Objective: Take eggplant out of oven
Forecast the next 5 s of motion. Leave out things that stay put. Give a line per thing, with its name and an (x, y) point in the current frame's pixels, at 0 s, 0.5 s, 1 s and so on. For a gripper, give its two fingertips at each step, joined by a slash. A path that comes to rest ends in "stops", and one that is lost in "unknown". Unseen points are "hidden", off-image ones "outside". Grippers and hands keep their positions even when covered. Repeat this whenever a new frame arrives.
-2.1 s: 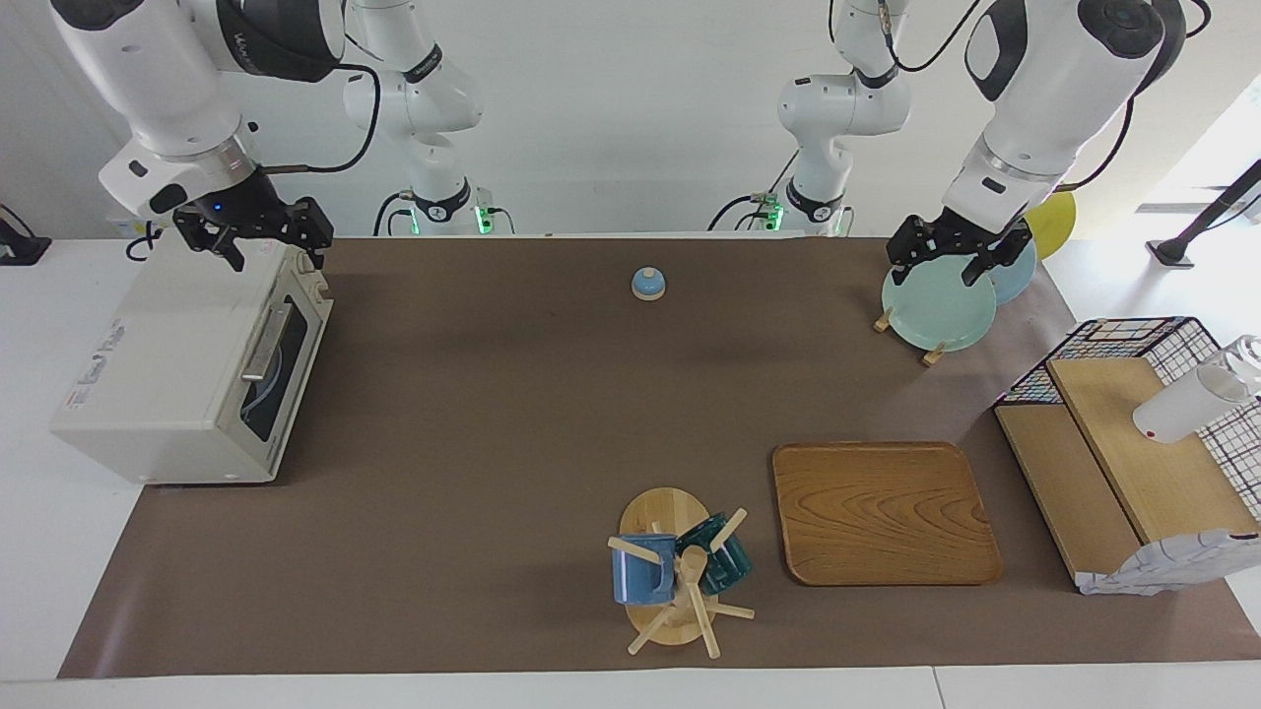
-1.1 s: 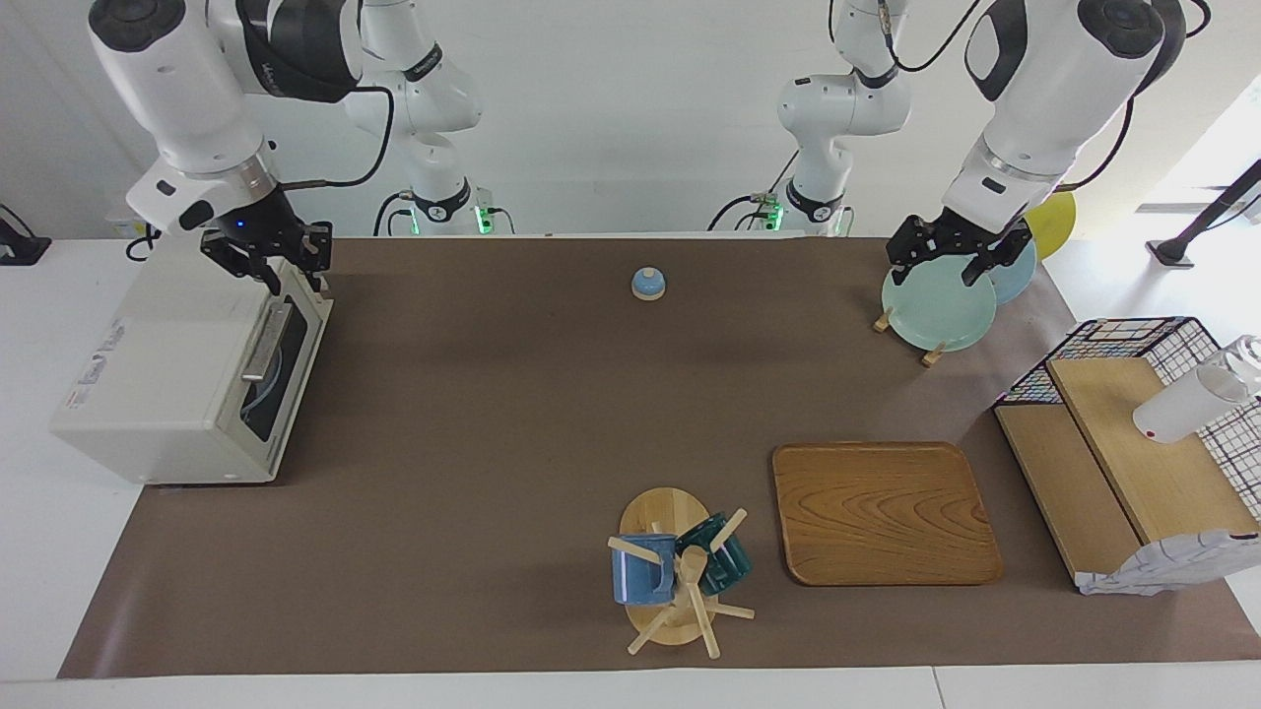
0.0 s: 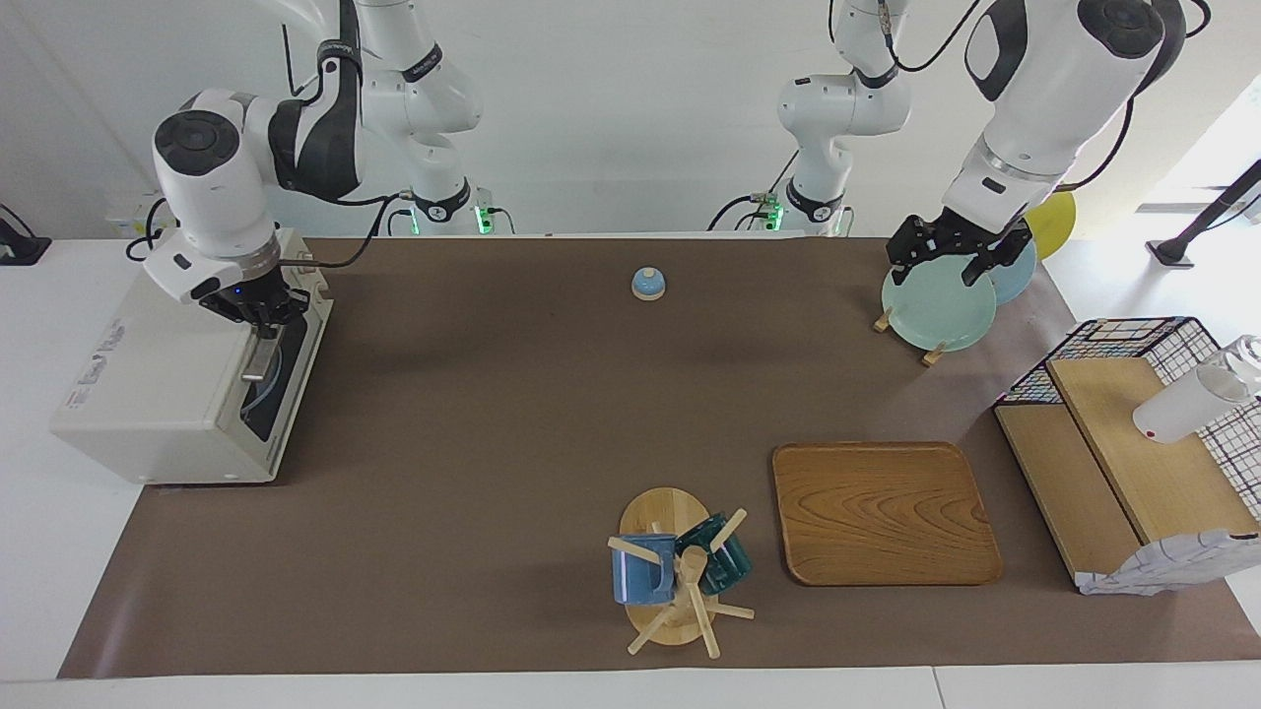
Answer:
oven door: (284, 372) (296, 376) (322, 385) (340, 393) stops
light blue plate: (234, 376) (241, 376) (257, 377) (269, 378) (273, 378) (278, 378) (278, 378) (278, 378) (277, 379) (325, 375) (476, 356)
dark purple eggplant: hidden hidden (262, 366) (279, 365) (287, 367) (292, 368) (292, 368) (292, 368) (291, 369) (331, 364) (464, 350)
robot's right gripper: (266, 333)/(267, 333) (298, 340)/(299, 340) (368, 373)/(368, 373) (394, 396)/(394, 396) (397, 400)/(398, 400) (406, 399)/(407, 399) (388, 375)/(402, 376) (327, 361)/(351, 361) (329, 370)/(350, 369) (357, 365)/(359, 365) (531, 343)/(532, 343)

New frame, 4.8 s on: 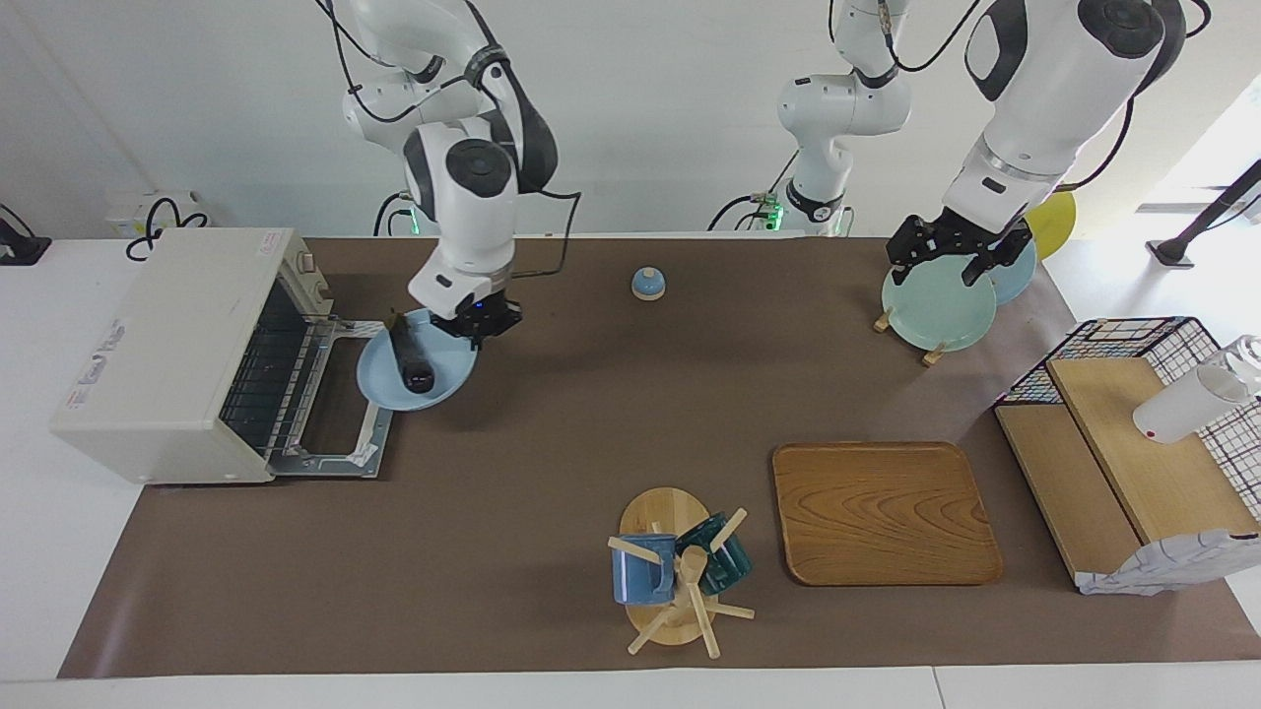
oven door: (347, 398) (347, 398) (347, 398) (347, 398) (347, 398) (347, 398) (346, 397) (343, 394) (295, 376) (284, 372) (284, 372)
light blue plate: (416, 362) (577, 353) (615, 382) (625, 390) stops
dark purple eggplant: (408, 353) (559, 353) (596, 382) (624, 387) (628, 386) (628, 386) (628, 386) (628, 388) (629, 388) (638, 388) (762, 418)
robot's left gripper: (901, 280)/(966, 280) (901, 280)/(966, 280) (901, 279)/(966, 279) (902, 279)/(966, 279) (879, 293)/(941, 288) (719, 347)/(768, 327) (627, 399)/(658, 367) (611, 407)/(637, 372) (612, 408)/(636, 375) (625, 404)/(634, 392) (722, 421)/(737, 412)
robot's right gripper: (473, 348)/(474, 348) (646, 353)/(647, 353) (675, 378)/(677, 378) (629, 377)/(655, 376) (488, 386)/(489, 386) (426, 398)/(427, 398) (402, 401)/(402, 401) (395, 394)/(396, 394) (306, 353)/(307, 353) (276, 317)/(282, 316) (280, 293)/(314, 289)

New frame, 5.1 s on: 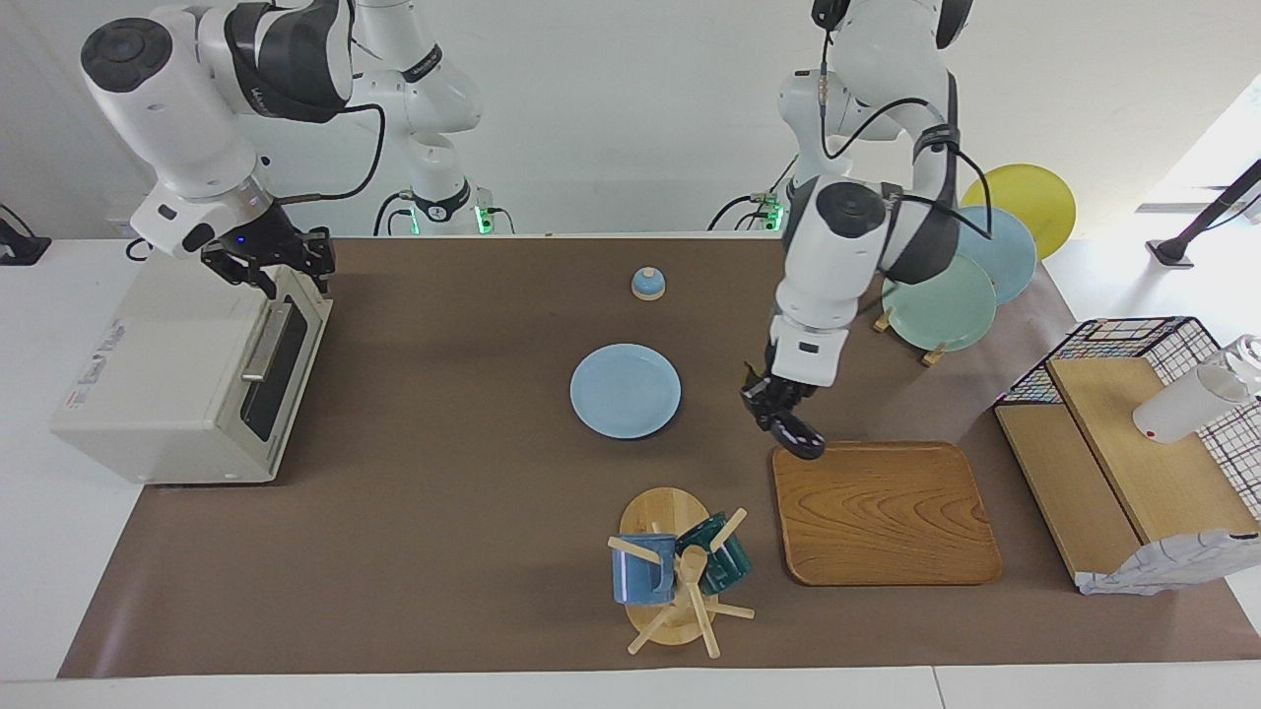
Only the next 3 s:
dark purple eggplant: (790, 425) (888, 463) (885, 504) stops
robot's left gripper: (767, 429)/(783, 421) (887, 456)/(906, 453) (869, 496)/(888, 495) (862, 499)/(897, 498) (869, 491)/(926, 484) (899, 392)/(959, 382) (892, 298)/(953, 289)
robot's right gripper: (275, 294)/(320, 288) (263, 292)/(333, 286) (256, 293)/(325, 287) (253, 292)/(323, 286) (243, 283)/(315, 277) stops

